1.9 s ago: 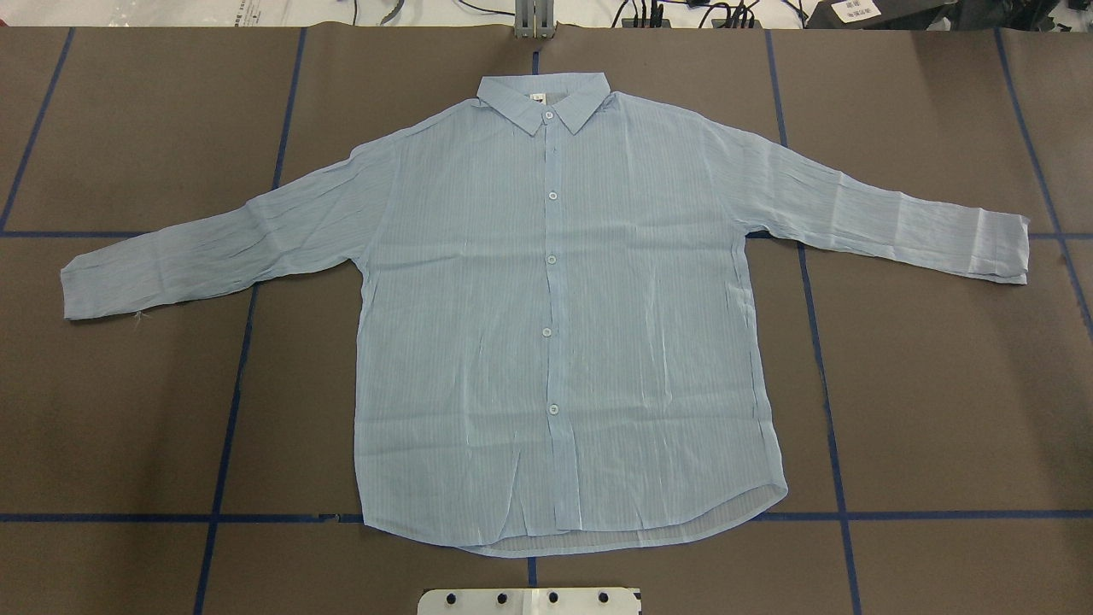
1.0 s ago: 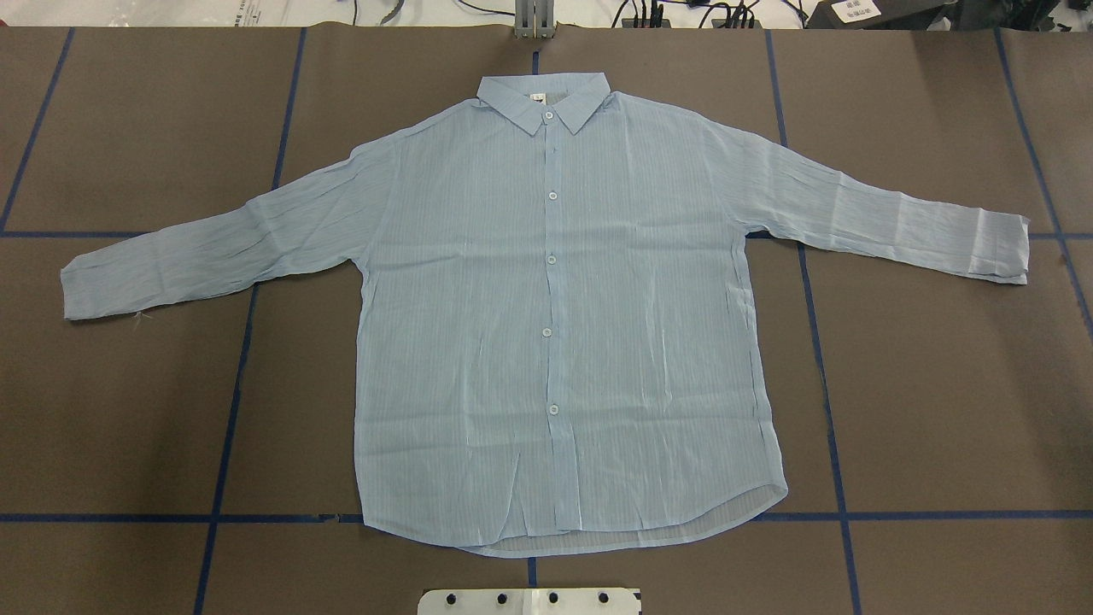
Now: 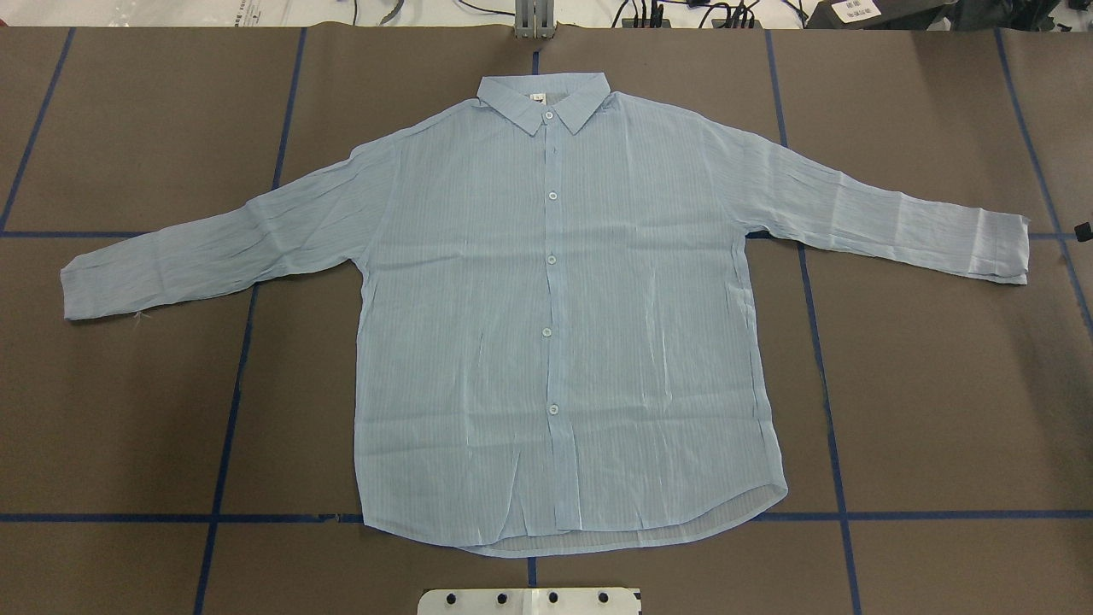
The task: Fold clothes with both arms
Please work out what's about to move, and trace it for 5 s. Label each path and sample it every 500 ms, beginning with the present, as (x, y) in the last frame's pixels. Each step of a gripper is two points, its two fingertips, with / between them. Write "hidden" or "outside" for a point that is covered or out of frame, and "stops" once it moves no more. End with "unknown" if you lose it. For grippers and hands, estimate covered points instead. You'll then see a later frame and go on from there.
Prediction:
robot's right gripper: (1081, 234)/outside (1026, 252)/(1081, 247) (1012, 260)/(1066, 255) (1005, 259)/(1056, 255) (1006, 261)/(1041, 259) (1001, 268)/(1035, 266) (1002, 268)/(1028, 266) (1005, 263)/(1015, 262) (1004, 254)/(1006, 254) (966, 209)/(968, 209) (791, 145)/(793, 146)

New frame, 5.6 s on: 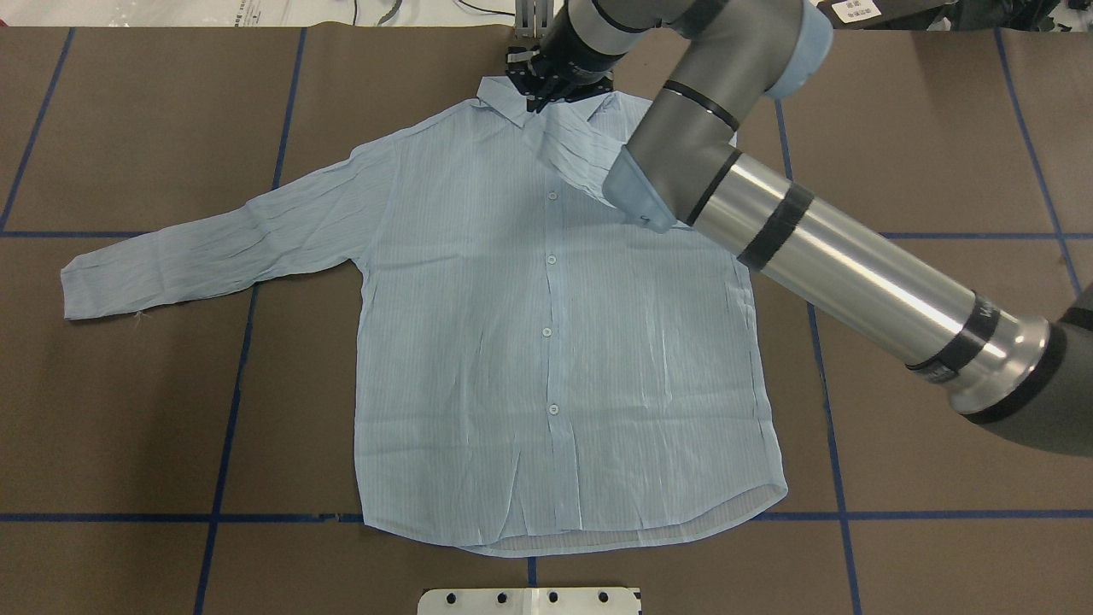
robot's left gripper: outside outside outside outside outside outside (9, 270)/(68, 256) (44, 299)/(93, 288) (46, 310)/(89, 301) (54, 313)/(89, 306) (69, 311)/(79, 310)
robot's right gripper: (539, 109)/(541, 109) (485, 151)/(487, 152) (452, 183)/(461, 183) (403, 168)/(451, 167) (433, 151)/(498, 156) (605, 143)/(672, 135) (749, 130)/(814, 116) (796, 126)/(860, 112) stops

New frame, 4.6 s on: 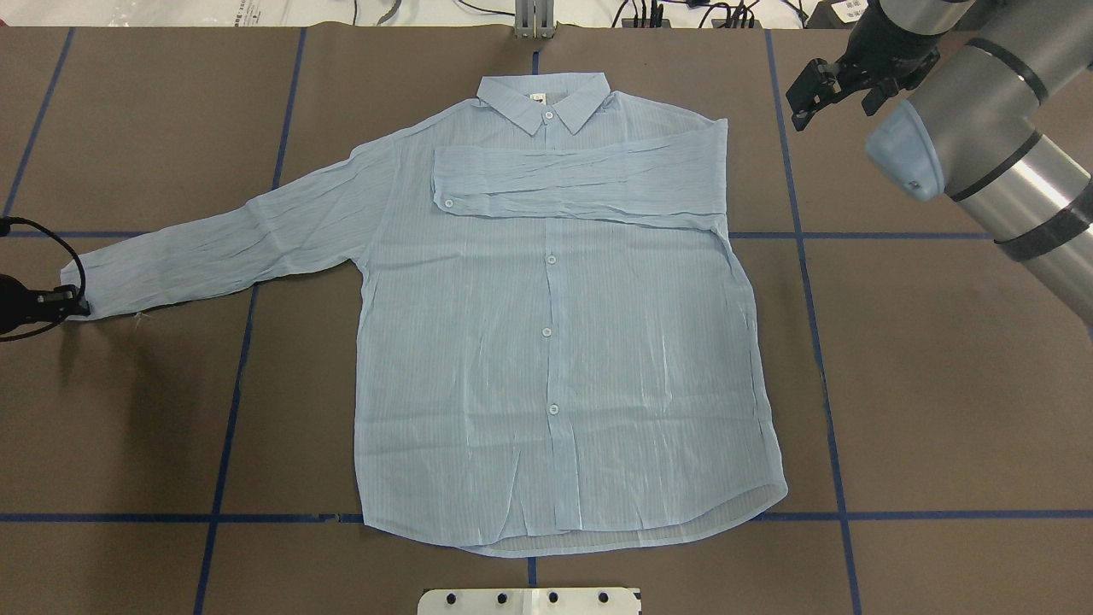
light blue button-up shirt: (524, 314) (527, 315) (531, 316) (543, 317) (551, 318) stops
robot's left gripper: (56, 314)/(88, 307) (73, 310)/(77, 309) (105, 283)/(107, 283) (232, 193)/(234, 193) (367, 125)/(368, 124) (517, 51)/(518, 50) (543, 113)/(544, 111) (613, 204)/(614, 202) (619, 243)/(647, 201) (589, 209)/(627, 159) (549, 186)/(592, 148)
robot's right gripper: (798, 126)/(862, 111) (797, 125)/(862, 111) (811, 129)/(875, 115) (850, 158)/(916, 146) (887, 189)/(952, 177) (896, 195)/(960, 183) (898, 196)/(962, 183) (897, 196)/(962, 184) (892, 193)/(956, 181) stops

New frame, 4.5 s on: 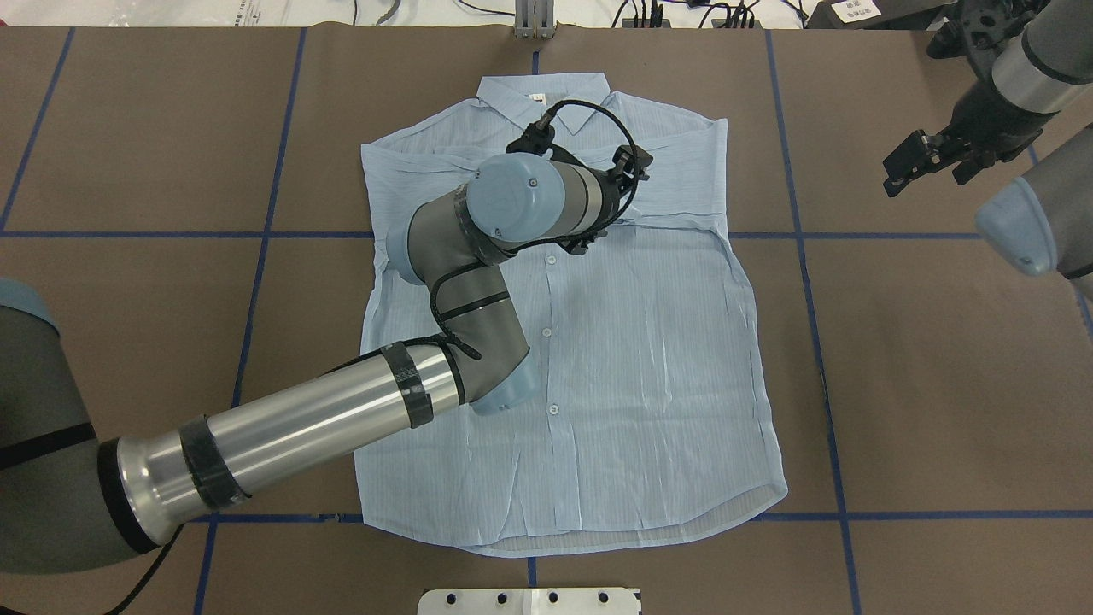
robot's left gripper: (589, 209)/(627, 159) (549, 186)/(592, 148) (569, 208)/(615, 176) (573, 218)/(619, 187) (576, 218)/(622, 187) (591, 211)/(637, 180) (631, 192)/(679, 158) (662, 180)/(713, 144) (641, 194)/(695, 161) (557, 213)/(613, 191) (446, 216)/(509, 206)
robot's right gripper: (889, 191)/(953, 179) (888, 191)/(951, 178) (888, 191)/(952, 179) (890, 193)/(953, 181) (890, 193)/(953, 181) (890, 194)/(954, 181) (892, 195)/(955, 183) (891, 194)/(954, 182) (886, 193)/(952, 183) (831, 212)/(897, 204) (744, 212)/(806, 199)

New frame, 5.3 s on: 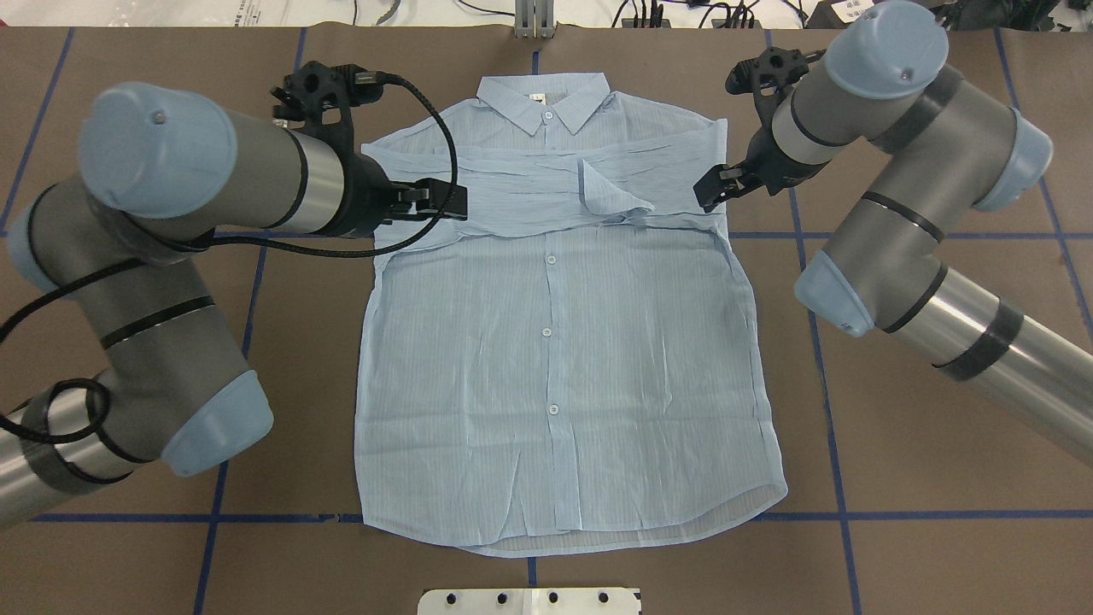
robot's left gripper: (380, 214)/(449, 212) (308, 195)/(379, 204) (294, 181)/(365, 191) (294, 180)/(365, 191) (295, 182)/(366, 192) (297, 186)/(368, 196) (301, 187)/(371, 197) (301, 187)/(371, 197) (285, 211)/(355, 218) (252, 253)/(320, 257) (237, 266)/(305, 269)
robot's right gripper: (698, 204)/(757, 188) (633, 175)/(690, 159) (583, 186)/(639, 168) (571, 208)/(624, 188) (579, 214)/(630, 193) (592, 203)/(644, 181) (616, 182)/(668, 158) (676, 166)/(729, 141) (745, 230)/(803, 214) (781, 331)/(845, 327) (740, 412)/(806, 413)

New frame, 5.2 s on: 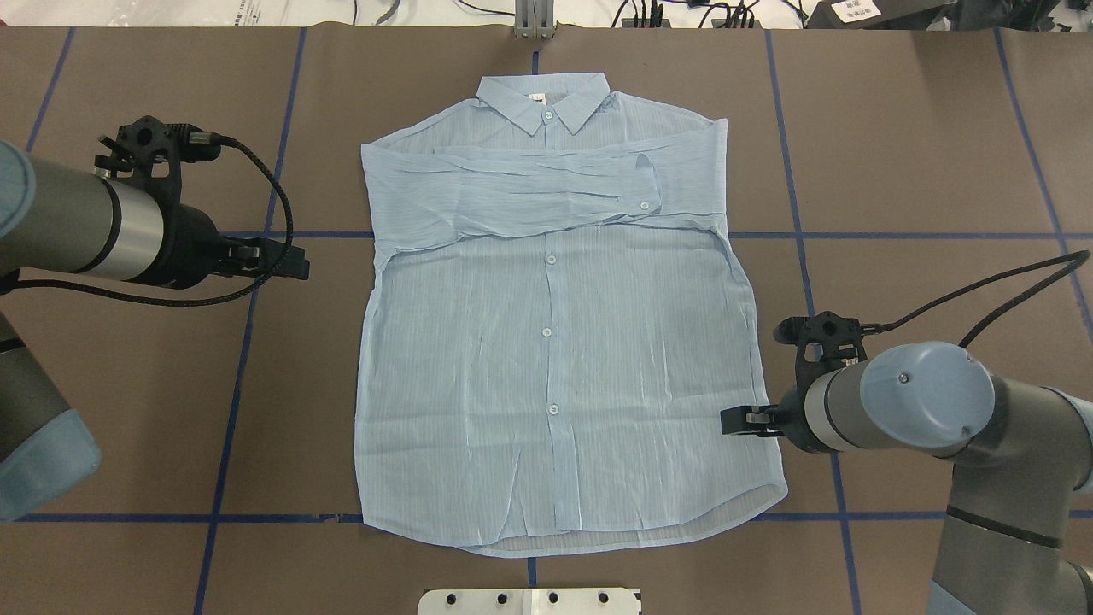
robot's left gripper: (237, 267)/(305, 270) (239, 266)/(307, 269) (239, 265)/(307, 269) (239, 265)/(307, 269) (239, 264)/(307, 268) (239, 265)/(307, 269) (238, 266)/(306, 270) (239, 269)/(307, 272) (287, 396)/(356, 386) (325, 455)/(389, 443) (340, 471)/(395, 461)
robot's right gripper: (734, 426)/(801, 426) (743, 448)/(807, 449) (749, 459)/(807, 460) (758, 464)/(797, 465) (759, 473)/(797, 474) (760, 474)/(796, 475) (770, 474)/(781, 474) (771, 470)/(771, 470) (759, 465)/(760, 465) (757, 460)/(757, 460) (754, 456)/(755, 456)

